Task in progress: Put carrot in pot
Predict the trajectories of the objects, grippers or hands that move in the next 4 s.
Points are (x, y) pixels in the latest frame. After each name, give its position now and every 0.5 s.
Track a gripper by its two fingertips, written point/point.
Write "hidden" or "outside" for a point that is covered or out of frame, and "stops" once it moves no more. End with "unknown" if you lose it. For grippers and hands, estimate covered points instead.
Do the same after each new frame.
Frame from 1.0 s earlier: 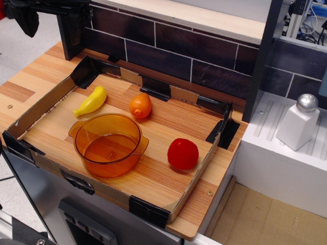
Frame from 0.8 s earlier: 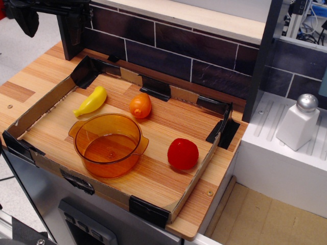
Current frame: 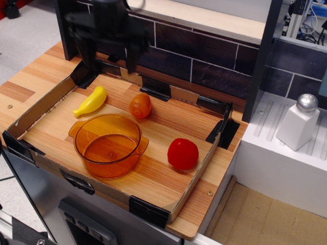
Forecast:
orange toy carrot: (140, 106) (140, 106) (140, 106) (139, 95) (139, 85) (125, 107) (104, 146) (101, 150) (96, 149)
black robot gripper: (90, 66)/(131, 72) (117, 94)/(155, 101) (122, 107)/(159, 113) (123, 100)/(156, 105) (124, 93)/(154, 97) (108, 113)/(140, 120) (82, 139)/(119, 153) (83, 101)/(126, 110) (83, 56)/(132, 62)

